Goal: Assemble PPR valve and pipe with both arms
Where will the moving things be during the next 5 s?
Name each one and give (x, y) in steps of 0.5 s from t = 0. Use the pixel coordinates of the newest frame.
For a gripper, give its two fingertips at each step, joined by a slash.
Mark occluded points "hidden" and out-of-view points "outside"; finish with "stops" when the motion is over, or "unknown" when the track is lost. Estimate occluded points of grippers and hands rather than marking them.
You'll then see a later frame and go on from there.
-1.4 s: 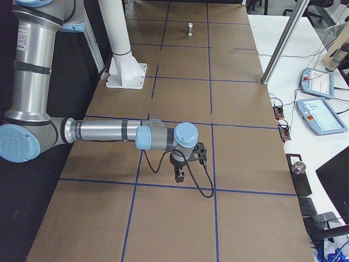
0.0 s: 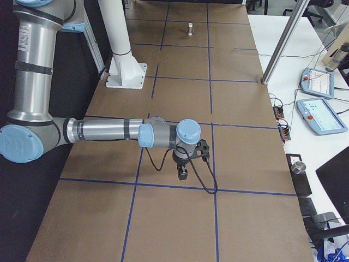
white PPR valve: (190, 29) (190, 29) (190, 29) (190, 29) (190, 29) (190, 29) (190, 29) (192, 39) (195, 49) (197, 60) (195, 68)
robot's left gripper: (193, 2)/(192, 6) (195, 3)/(194, 7) (193, 13)/(193, 17) (189, 22)/(189, 27) (188, 25)/(187, 30) (187, 26)/(187, 31) (188, 28)/(188, 30) (189, 25)/(189, 27) (191, 34)/(192, 36) (194, 55)/(196, 57) (194, 67)/(196, 69)

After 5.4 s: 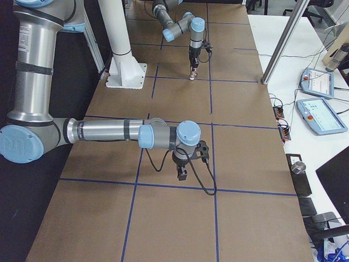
robot's left gripper: (191, 69)/(193, 72) (191, 69)/(192, 73) (191, 65)/(194, 72) (189, 52)/(190, 58) (193, 28)/(191, 33) (196, 6)/(193, 10) outside/(187, 2) stops
robot's right gripper: (176, 158)/(180, 176) (176, 158)/(180, 176) (176, 158)/(180, 176) (176, 158)/(180, 176) (184, 146)/(188, 163) (189, 137)/(194, 153) (185, 136)/(189, 152) (179, 140)/(182, 154) (179, 140)/(182, 153) (182, 139)/(185, 152) (182, 143)/(184, 150)

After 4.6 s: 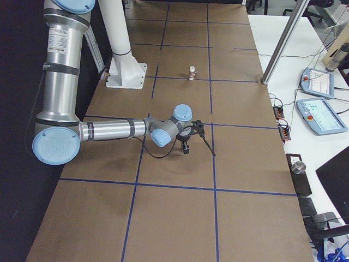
small metal pipe fitting: (185, 147) (186, 144) (188, 140) (191, 129) (198, 99) (198, 86) (197, 73) (197, 64) (195, 64) stops
robot's right gripper: (182, 139)/(185, 152) (182, 144)/(184, 150) (184, 141)/(185, 146) (190, 129)/(191, 133) (198, 95)/(198, 99) (194, 70)/(195, 73) (195, 60)/(197, 63) (194, 60)/(196, 63) (191, 61)/(193, 63) stops

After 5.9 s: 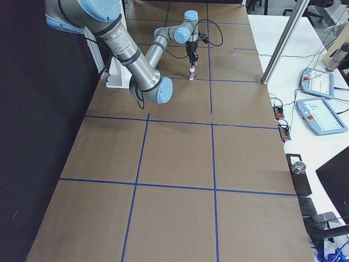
robot's right gripper: (191, 63)/(193, 65) (190, 64)/(192, 66) (190, 64)/(192, 67) (188, 61)/(194, 67) (195, 60)/(201, 67) (209, 72)/(215, 82) (203, 101)/(212, 112) (187, 141)/(196, 157) (170, 161)/(176, 180) (166, 165)/(170, 184) (166, 165)/(170, 184)

